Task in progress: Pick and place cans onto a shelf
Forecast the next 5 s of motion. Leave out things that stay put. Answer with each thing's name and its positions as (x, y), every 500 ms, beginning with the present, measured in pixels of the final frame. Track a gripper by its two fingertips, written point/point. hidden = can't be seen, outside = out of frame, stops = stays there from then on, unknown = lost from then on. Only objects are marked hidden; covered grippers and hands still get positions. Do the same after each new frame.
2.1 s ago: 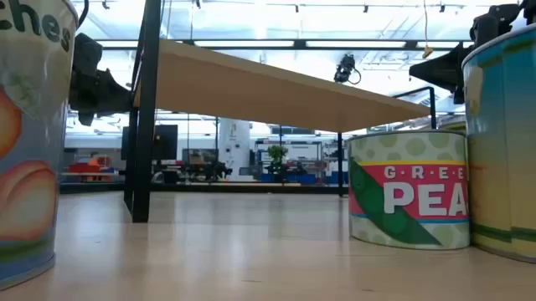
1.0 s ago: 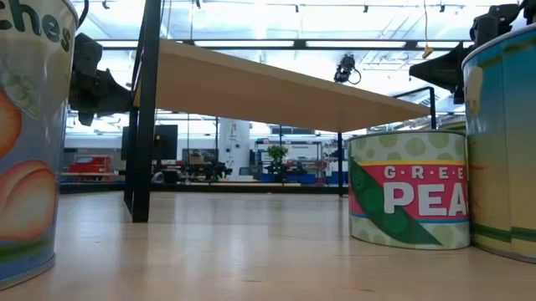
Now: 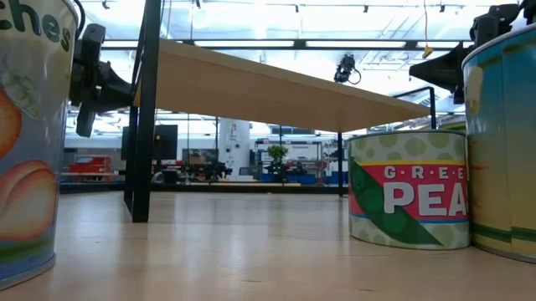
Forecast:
robot's left gripper: (149, 100)/(149, 98) (149, 55)/(149, 53) (147, 45)/(146, 42) (143, 13)/(142, 6) (147, 21)/outside (159, 7)/outside outside stops
robot's right gripper: (408, 72)/(408, 74) (411, 53)/(411, 55) (422, 28)/(421, 31) (417, 8)/(416, 10) (407, 22)/(407, 24) (393, 22)/(392, 40) (424, 28)/(412, 47) (482, 52)/(455, 73) outside/(487, 127) (502, 140)/(458, 147) (488, 167)/(454, 168)

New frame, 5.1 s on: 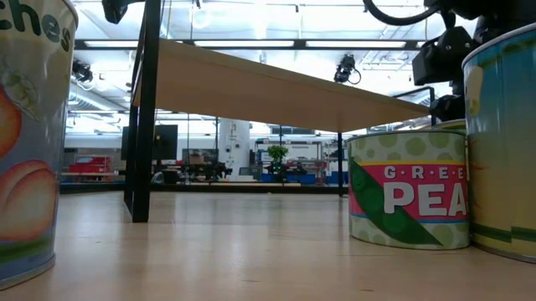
oranges can: (461, 166) (446, 83) (412, 32) (363, 43) (342, 70) (342, 89) (340, 94) stops
robot's left gripper: outside outside (167, 1)/outside (167, 1)/outside (167, 2)/outside (166, 4)/outside stops
robot's right gripper: (486, 166)/(455, 167) (463, 67)/(429, 92) (433, 1)/(403, 38) (362, 31)/(346, 48) (344, 87)/(330, 93) (346, 93)/(329, 96) (350, 94)/(329, 97) (350, 90)/(331, 90) (356, 71)/(341, 69) outside/(360, 27) outside/(462, 11)

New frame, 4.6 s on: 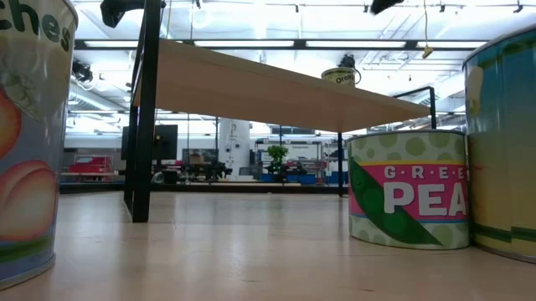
blue peas can: hidden hidden hidden hidden hidden hidden (426, 35) (331, 41) (316, 68) (310, 80) (310, 81)
robot's right gripper: outside/(373, 13) outside/(500, 14) outside outside outside outside/(525, 127) (445, 20)/(401, 48) (339, 42)/(317, 54) (316, 75)/(298, 81) (314, 81)/(297, 87) (315, 83)/(297, 88)

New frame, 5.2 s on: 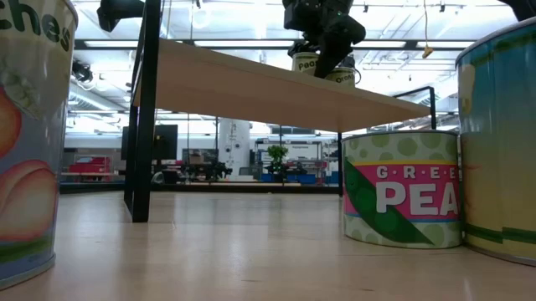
blue and yellow carrots can: (519, 143) (519, 143) (519, 143) (519, 143) (519, 143) (519, 143) (519, 143) (519, 143) (519, 143) (517, 138) (514, 133)
robot's right gripper: (315, 82)/(297, 88) (317, 86)/(297, 89) (319, 87)/(298, 90) (324, 87)/(304, 90) (328, 86)/(309, 89) (330, 61)/(315, 67) outside/(316, 16) outside outside/(433, 62) outside/(446, 106) outside/(467, 114)

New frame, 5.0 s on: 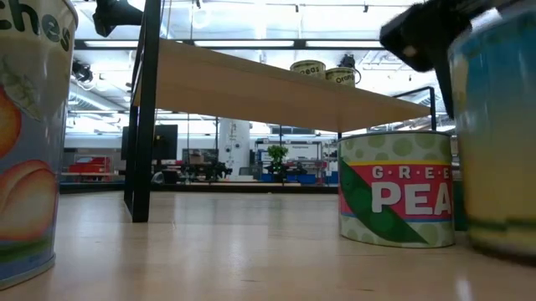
blue and yellow carrots can: (514, 133) (447, 50) (399, 42) (385, 67) (386, 76) stops
robot's left gripper: (157, 24)/outside (158, 24)/outside (158, 26)/(161, 4) (157, 28)/(162, 6) (157, 28)/(162, 6) (157, 28)/(162, 6) (157, 21)/outside outside outside outside outside
robot's right gripper: outside/(467, 114) outside/(423, 13) (408, 29)/(379, 42) (394, 52)/(367, 64) (397, 66)/(369, 80) (421, 49)/(393, 67) outside/(400, 20) outside/(392, 7) outside outside outside

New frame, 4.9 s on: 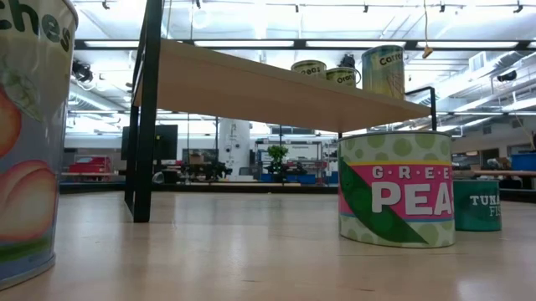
peaches can: (12, 134) (12, 134) (13, 130) (25, 122) hidden hidden hidden hidden (346, 60) stops
robot's left gripper: outside outside (5, 168)/outside (22, 156)/outside outside outside (314, 35)/(328, 12) (332, 63)/(346, 43) (340, 79)/(358, 60) (345, 62)/(362, 41) (345, 31)/(361, 12)

